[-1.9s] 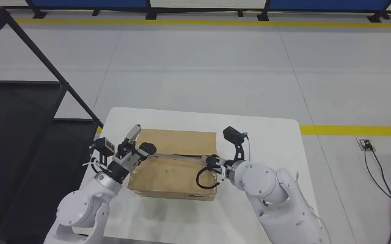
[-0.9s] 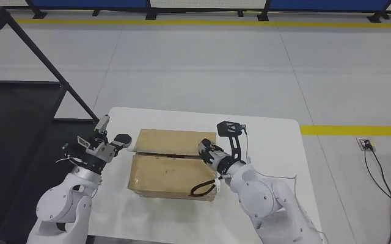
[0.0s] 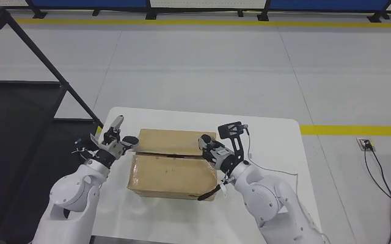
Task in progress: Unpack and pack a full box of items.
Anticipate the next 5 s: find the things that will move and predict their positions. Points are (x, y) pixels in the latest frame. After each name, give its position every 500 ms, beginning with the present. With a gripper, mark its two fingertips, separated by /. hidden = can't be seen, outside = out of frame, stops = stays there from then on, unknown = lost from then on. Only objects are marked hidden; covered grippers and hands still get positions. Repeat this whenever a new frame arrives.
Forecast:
clear tape strip: (166, 148) (170, 150) (171, 151) (170, 150) (170, 149) (172, 151) stops
robot's left gripper: (135, 139)/(120, 115) (138, 145)/(125, 122) (145, 148)/(135, 125) (139, 139)/(125, 115) (147, 135)/(139, 110) (153, 145)/(147, 122) (153, 147)/(147, 124) (155, 149)/(149, 126) (156, 150)/(151, 127) stops
robot's right gripper: (198, 139)/(198, 139) (202, 139)/(203, 139) (204, 144)/(204, 144) (204, 147)/(204, 147) (202, 147)/(203, 147) (203, 146)/(204, 146) (202, 146)/(202, 146) (202, 148)/(202, 148) (197, 151)/(208, 148) (202, 147)/(216, 145) (186, 137)/(199, 136)

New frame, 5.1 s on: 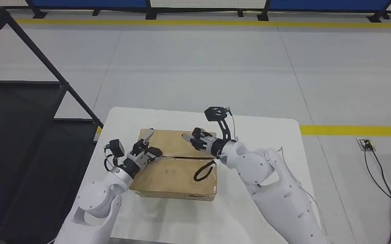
robot's left gripper: (158, 151)/(151, 128) (158, 152)/(151, 129) (158, 151)/(151, 128) (156, 151)/(149, 128) (141, 150)/(129, 128) (134, 152)/(120, 130) (132, 153)/(117, 131) (129, 156)/(112, 134) (123, 159)/(105, 138) (115, 164)/(92, 144) (107, 168)/(82, 149)
robot's right gripper: (181, 135)/(194, 133) (175, 144)/(189, 143) (187, 151)/(204, 154) (197, 146)/(210, 154) (197, 152)/(210, 159) (185, 154)/(195, 158) (171, 155)/(184, 159) (157, 154)/(171, 157) (138, 154)/(156, 157) (123, 152)/(142, 156) (117, 151)/(135, 154)

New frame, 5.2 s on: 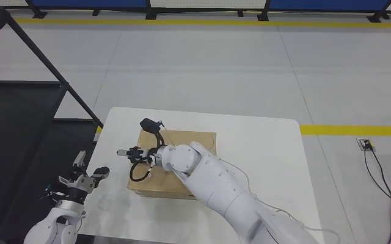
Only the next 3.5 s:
robot's left gripper: (106, 169)/(81, 151) (107, 169)/(82, 151) (112, 168)/(88, 148) (114, 167)/(92, 147) (116, 166)/(95, 146) (119, 165)/(98, 145) (119, 166)/(98, 145) (118, 163)/(98, 142)
robot's right gripper: (116, 152)/(134, 155) (111, 152)/(133, 151) (110, 145)/(129, 148) (128, 145)/(149, 153) (141, 144)/(163, 151) (165, 149)/(191, 158) (181, 147)/(208, 159) (207, 143)/(227, 158)

